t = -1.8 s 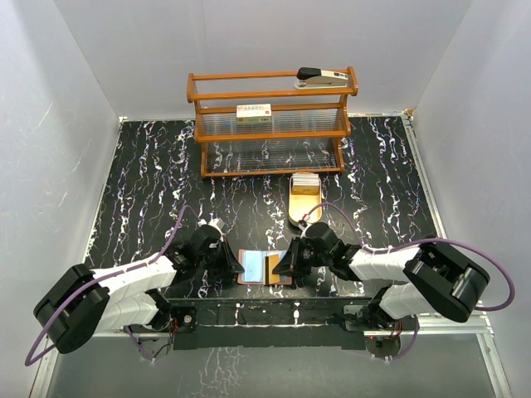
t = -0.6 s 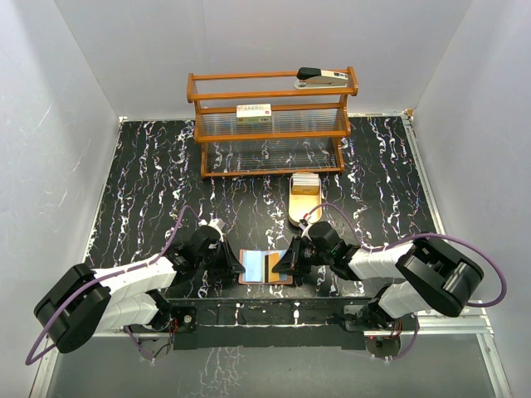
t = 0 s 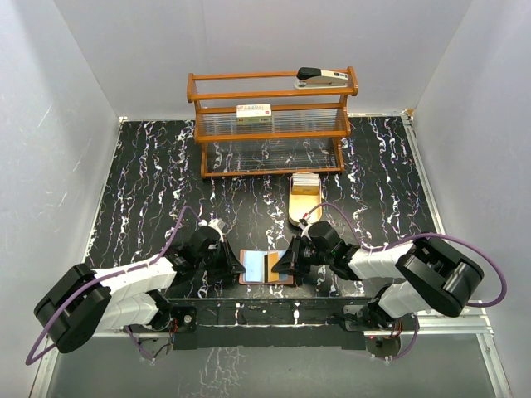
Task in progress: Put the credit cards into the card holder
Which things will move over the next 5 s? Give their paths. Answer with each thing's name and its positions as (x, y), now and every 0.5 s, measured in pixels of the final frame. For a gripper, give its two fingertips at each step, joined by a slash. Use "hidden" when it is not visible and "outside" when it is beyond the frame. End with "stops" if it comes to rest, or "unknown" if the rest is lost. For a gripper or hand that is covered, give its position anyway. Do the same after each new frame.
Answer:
gold card with black stripe: (274, 268) (271, 266) (270, 265) (270, 266) (267, 267) (264, 268) (260, 268) (258, 268) stops
robot's right gripper: (272, 269)/(273, 269) (269, 266)/(270, 266) (270, 260)/(276, 263) (274, 260)/(280, 262) (269, 263)/(275, 266) (266, 264)/(272, 267) (261, 265)/(267, 267) (259, 265)/(265, 266) (261, 255)/(270, 256) (270, 211)/(284, 206) (299, 192)/(311, 180)

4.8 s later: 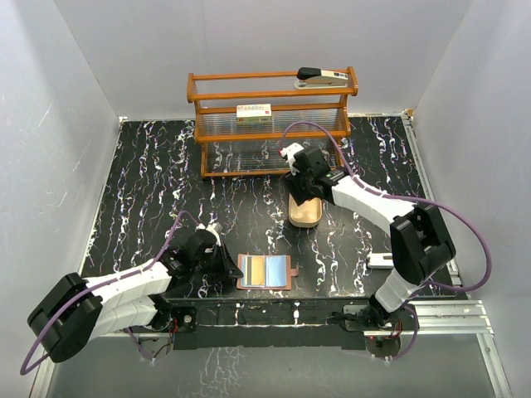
robot's right gripper: (296, 197)/(309, 188) (301, 194)/(311, 180) (303, 188)/(311, 174) (306, 185)/(312, 174) (307, 183)/(313, 174) (308, 183)/(313, 174) (307, 183)/(314, 171) (306, 183)/(314, 169) (308, 182)/(313, 172) (308, 182)/(313, 174) (308, 173)/(312, 167)

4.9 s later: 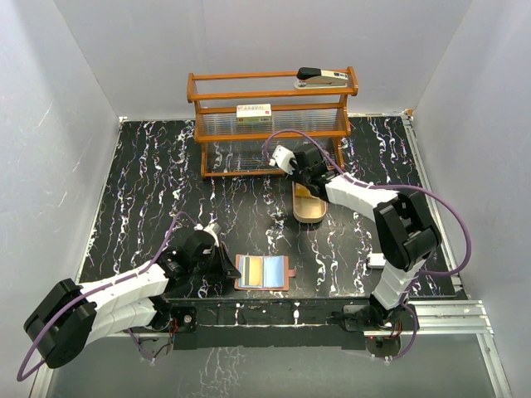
white card with black stripe: hidden hidden hidden hidden hidden hidden hidden (309, 184) (307, 187) (296, 201) (286, 216)
gold card with printed face: (307, 192) (309, 205) (309, 206) (310, 206) (310, 206) (311, 206) (312, 206) (313, 206) (313, 205) stops
robot's left gripper: (238, 275)/(240, 274) (238, 275)/(240, 274) (238, 275)/(240, 275) (238, 275)/(240, 275) (238, 275)/(240, 275) (238, 275)/(240, 275) (239, 275)/(240, 274) (238, 275)/(240, 274) (231, 269)/(242, 265) (237, 245)/(251, 240) (252, 232)/(263, 226)
robot's right gripper: (308, 176)/(312, 168) (305, 181)/(312, 169) (305, 185)/(312, 171) (308, 183)/(313, 173) (308, 183)/(313, 173) (309, 182)/(313, 173) (311, 180)/(313, 175) (313, 171)/(314, 170) (306, 173)/(307, 171) (293, 210)/(294, 209) (286, 218)/(286, 219)

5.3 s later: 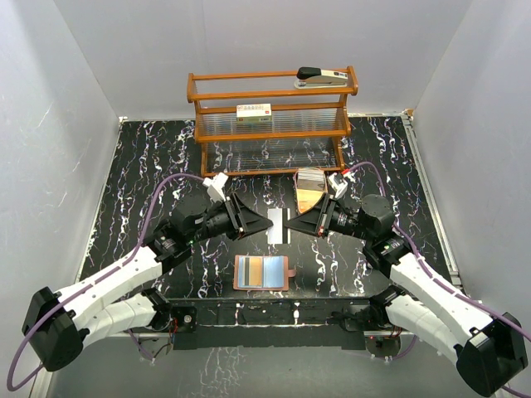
white card with black stripe: (279, 226) (272, 232) (264, 245) (256, 262) (256, 268) (257, 270) stops
robot's left gripper: (268, 225)/(272, 222) (270, 224)/(270, 223) (255, 239)/(256, 238) (253, 256)/(254, 256) (253, 262)/(254, 262) stops
robot's right gripper: (285, 222)/(285, 223) (285, 227)/(288, 229) (289, 235)/(293, 237) (285, 254)/(291, 255) (275, 258)/(280, 258) (280, 263)/(284, 263) stops

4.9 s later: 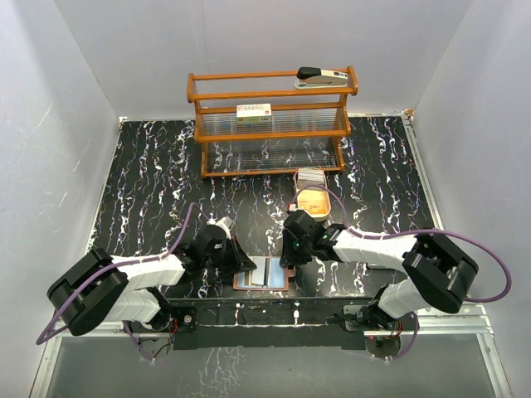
robot's left gripper: (254, 266)/(255, 265) (250, 265)/(257, 262) (247, 266)/(258, 261) (243, 267)/(258, 262) (248, 270)/(262, 265) (255, 270)/(268, 264) (252, 268)/(265, 262) (251, 270)/(266, 264) (257, 271)/(271, 265) (259, 265)/(274, 259) (229, 249)/(246, 241)
robot's right gripper: (281, 263)/(284, 263) (281, 261)/(287, 261) (277, 267)/(282, 267) (279, 270)/(282, 270) (279, 269)/(282, 269) (278, 269)/(281, 269) (278, 268)/(283, 268) (277, 273)/(281, 273) (278, 272)/(282, 272) (281, 267)/(285, 267) (267, 262)/(274, 262)

